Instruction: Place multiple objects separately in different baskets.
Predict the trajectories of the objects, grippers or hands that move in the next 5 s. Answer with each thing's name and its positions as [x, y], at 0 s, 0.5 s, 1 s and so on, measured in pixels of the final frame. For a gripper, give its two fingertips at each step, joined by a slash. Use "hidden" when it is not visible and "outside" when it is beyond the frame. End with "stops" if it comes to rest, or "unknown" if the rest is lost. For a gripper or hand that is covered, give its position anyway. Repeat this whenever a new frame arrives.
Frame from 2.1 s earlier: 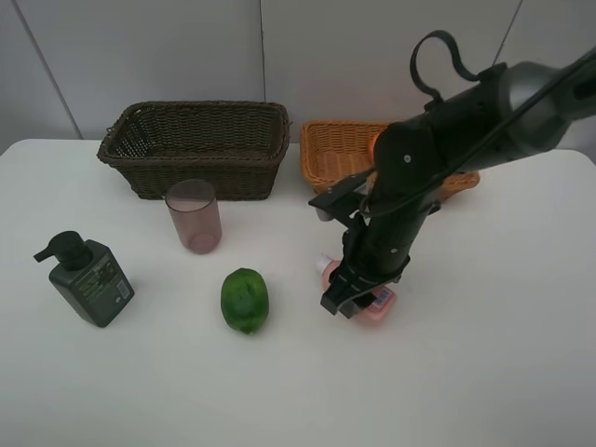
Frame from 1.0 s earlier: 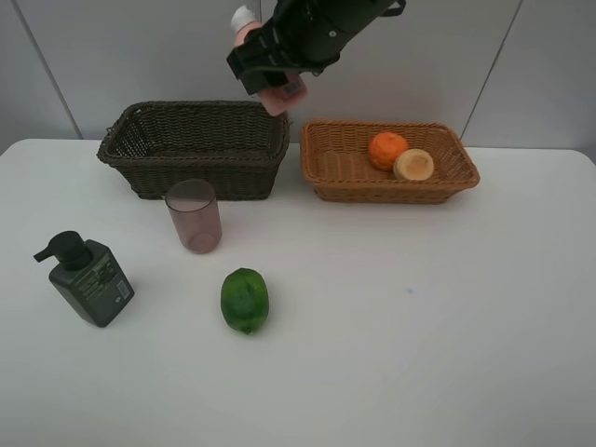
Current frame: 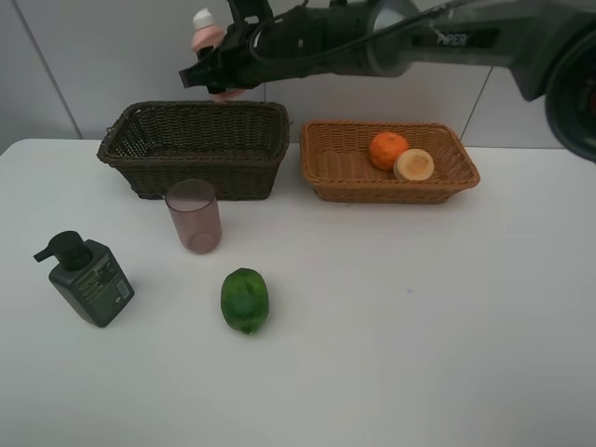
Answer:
pink bottle with white cap: [217, 61] [218, 95] [227, 136] [226, 139] stops
right gripper: [209, 81]/[220, 65] [203, 117]/[215, 102] [199, 130]/[204, 104] [199, 109]/[199, 78] [199, 88]/[195, 51] [217, 69]/[208, 28] [259, 45]/[245, 11] [347, 68]/[330, 38] [448, 119]/[438, 96] outside outside

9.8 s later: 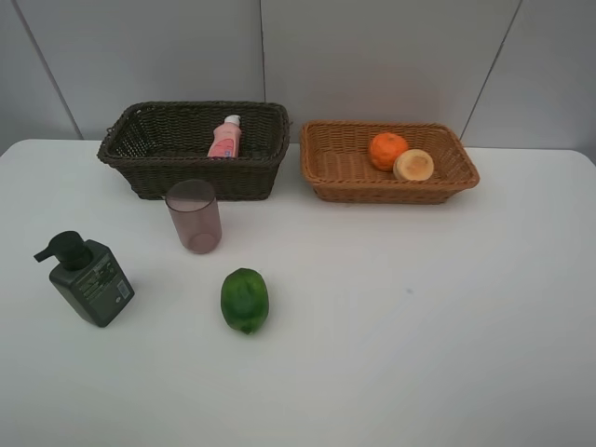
left gripper: outside outside outside [23, 244]/[58, 264] [48, 251]/[85, 272] [60, 260]/[96, 283] [69, 270]/[106, 294] [74, 273]/[110, 295] [77, 275]/[106, 292] [76, 275]/[100, 289] [77, 275]/[101, 289]

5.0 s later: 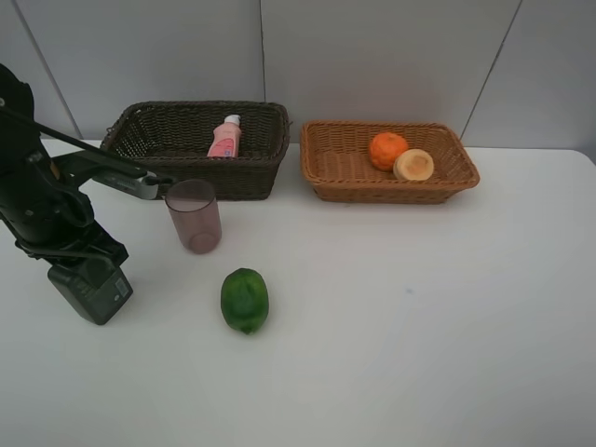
dark green pump bottle: [88, 278] [79, 240] [76, 145] [83, 61] [124, 81] [154, 105] [164, 124] [168, 129] stops
left gripper: [77, 275]/[101, 289] [70, 236]/[92, 251] [68, 142]/[91, 156] [75, 60]/[99, 73] [114, 85]/[136, 91] [143, 110]/[165, 113] [147, 123]/[177, 129] [135, 118]/[181, 131] [133, 117]/[183, 132] [119, 102]/[175, 114] [138, 132]/[189, 153]

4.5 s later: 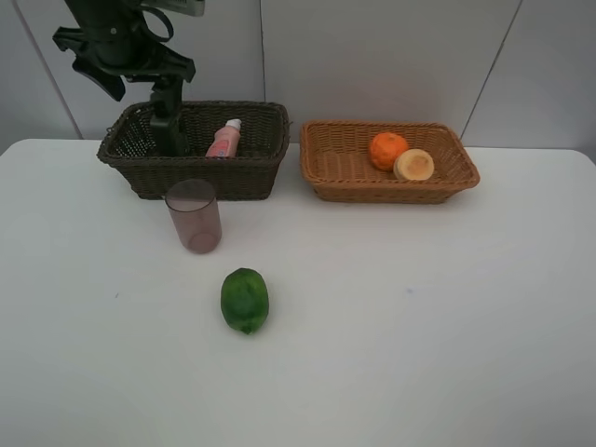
left gripper: [118, 101]/[174, 113] [137, 131]/[189, 151] [156, 161]/[204, 189] [174, 192]/[218, 228] [183, 194]/[227, 228] [187, 197]/[230, 230] [188, 213]/[229, 247] [189, 223]/[229, 257] [192, 222]/[231, 256] [195, 226]/[230, 256] [208, 235]/[214, 241]

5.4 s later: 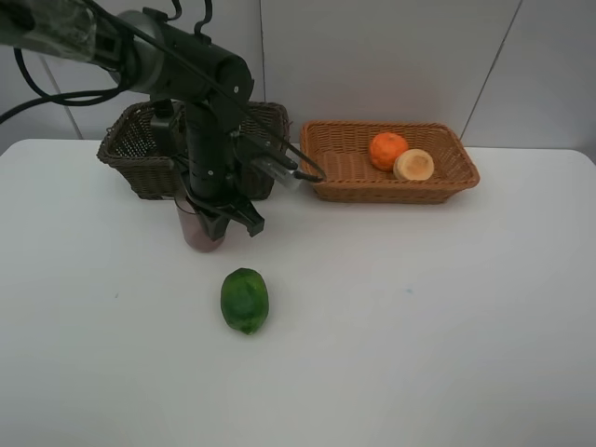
translucent mauve cup: [200, 215] [201, 210] [198, 185] [202, 145] [214, 94] [227, 74] [237, 115] [252, 128] [259, 130] stops
left gripper: [208, 235]/[214, 241] [208, 231]/[215, 237] [207, 204]/[215, 211] [214, 163]/[222, 169] [231, 114]/[238, 118] [241, 89]/[249, 93] [249, 129]/[256, 132] [256, 133]/[266, 136] [247, 121]/[279, 139] [237, 91]/[277, 122] [221, 61]/[277, 89]

